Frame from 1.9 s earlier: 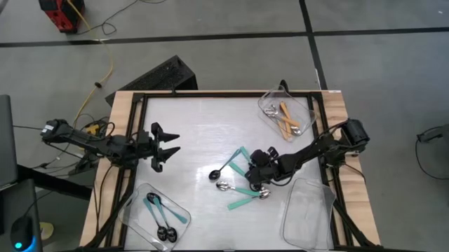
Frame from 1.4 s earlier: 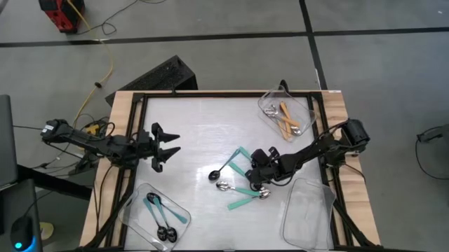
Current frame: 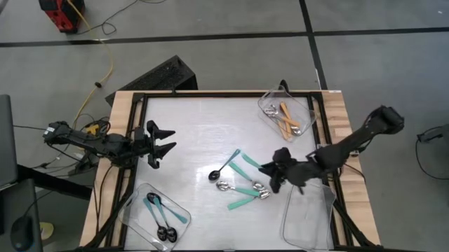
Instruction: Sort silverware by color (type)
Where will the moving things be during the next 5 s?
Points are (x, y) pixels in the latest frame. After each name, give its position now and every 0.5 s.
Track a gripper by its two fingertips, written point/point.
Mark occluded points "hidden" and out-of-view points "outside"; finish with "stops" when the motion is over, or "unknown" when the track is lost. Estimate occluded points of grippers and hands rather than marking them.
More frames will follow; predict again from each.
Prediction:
silver spoon with mint green handle: (264, 169) (285, 195) (297, 208) (297, 205) (314, 205) (328, 203) (328, 205) (325, 207) (321, 209) (316, 211) (312, 214)
robot's right gripper: (258, 169)/(259, 166) (278, 194)/(278, 191) (298, 215)/(298, 212) (294, 207)/(295, 206) (304, 211)/(304, 208) (332, 205)/(332, 202) (327, 208)/(326, 204) (327, 215)/(326, 211) (323, 214)/(321, 210) (318, 213)/(316, 209) (308, 217)/(306, 214)

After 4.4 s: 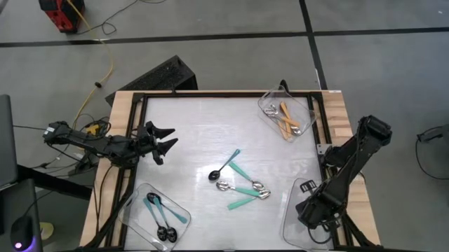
silver spoon with mint green handle: (316, 210) (313, 213) (309, 215) (309, 217) (309, 217) (310, 216) (312, 213) stops
robot's right gripper: (319, 212)/(317, 209) (312, 215)/(310, 211) (309, 216)/(307, 212) (308, 216)/(306, 212) (310, 216)/(308, 213) (310, 219)/(309, 216) (315, 215)/(314, 211) (311, 214)/(310, 210) (311, 219)/(309, 215) stops

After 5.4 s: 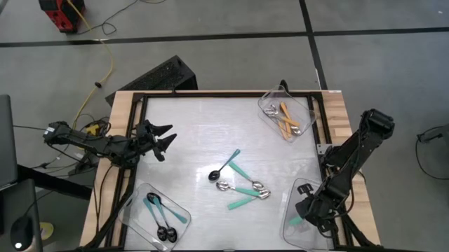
robot's right gripper: (310, 218)/(308, 214) (308, 215)/(306, 211) (309, 218)/(305, 208) (305, 219)/(301, 208) (293, 211)/(293, 201) (266, 191)/(266, 181) (254, 183)/(253, 172) (256, 174)/(255, 164) (273, 163)/(273, 153) (278, 160)/(278, 151) (272, 163)/(272, 155)

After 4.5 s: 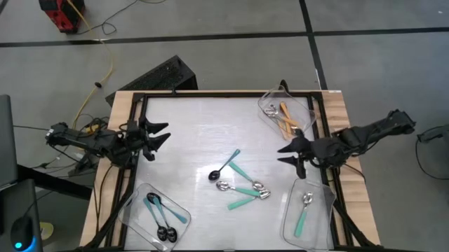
robot's right gripper: (277, 160)/(278, 152) (271, 163)/(271, 155) (266, 163)/(266, 155) (261, 164)/(262, 155) (255, 167)/(255, 155) (246, 166)/(248, 154) (246, 169)/(250, 157) (245, 169)/(250, 158) (245, 176)/(250, 163) (246, 180)/(250, 167) (246, 179)/(251, 167)

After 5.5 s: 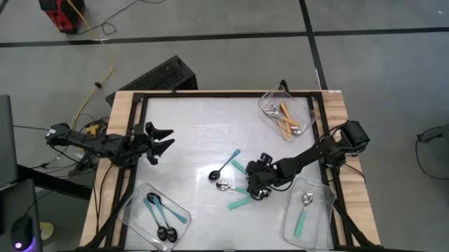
silver spoon with mint green handle: (248, 175) (249, 173) (249, 173) (245, 172) (245, 169) (257, 157) (265, 156) (271, 158) (278, 162) (291, 177) (303, 192)
robot's right gripper: (247, 177)/(252, 167) (249, 173)/(251, 170) (249, 173)/(250, 171) (247, 173)/(248, 170) (241, 175)/(242, 172) (252, 161)/(253, 157) (269, 146)/(271, 143) (271, 147)/(273, 144) (276, 166)/(276, 162) (294, 198)/(293, 194) (302, 201)/(303, 198)

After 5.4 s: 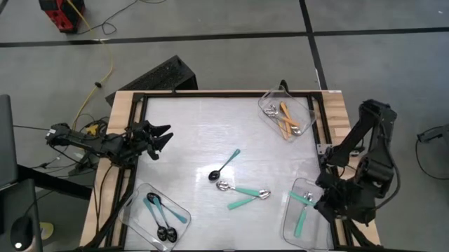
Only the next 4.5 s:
silver spoon with mint green handle: (313, 204) (325, 206) (322, 208) (315, 209) (310, 207) (308, 206) (307, 206) (311, 209) (310, 212) (309, 213)
robot's right gripper: (314, 208)/(315, 206) (328, 212)/(331, 210) (324, 210)/(327, 209) (316, 211)/(320, 210) (311, 208)/(314, 207) (307, 207)/(310, 206) (306, 207)/(309, 205) (313, 211)/(316, 209) (310, 215)/(313, 213) (309, 215)/(312, 213)

